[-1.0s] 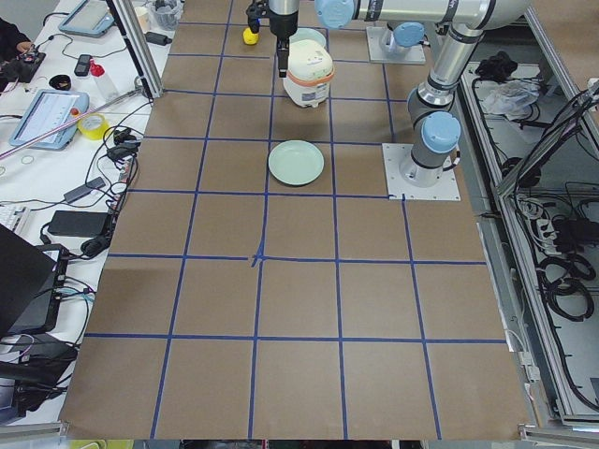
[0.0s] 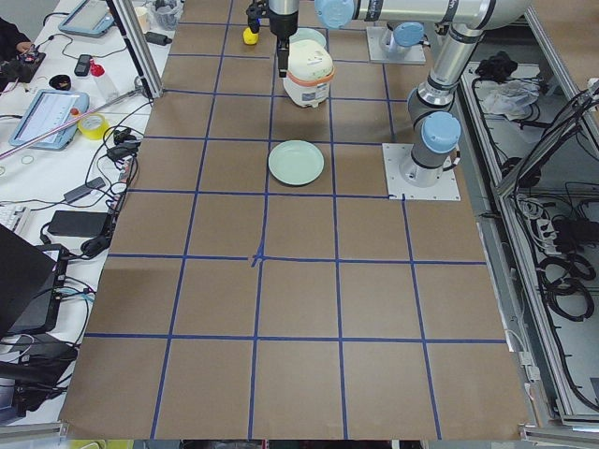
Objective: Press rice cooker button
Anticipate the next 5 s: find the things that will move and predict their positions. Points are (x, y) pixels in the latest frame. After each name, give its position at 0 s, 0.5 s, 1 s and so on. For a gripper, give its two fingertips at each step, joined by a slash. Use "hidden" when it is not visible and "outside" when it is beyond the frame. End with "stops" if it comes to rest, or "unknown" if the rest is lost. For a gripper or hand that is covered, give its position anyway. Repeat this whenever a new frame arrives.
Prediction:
right gripper: outside outside outside outside outside (293, 13)/(293, 11) (294, 18)/(294, 16) (296, 28)/(296, 26) (299, 37)/(299, 35) (299, 42)/(299, 40) (299, 43)/(299, 41)

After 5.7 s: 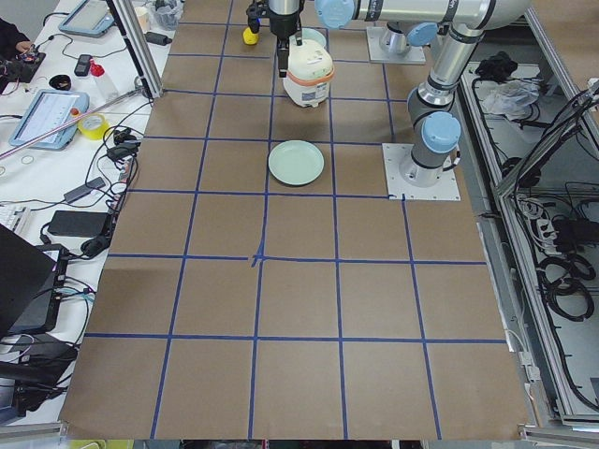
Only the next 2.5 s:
right gripper: (299, 45)/(299, 43) (298, 37)/(298, 35) (297, 30)/(297, 28) outside outside outside

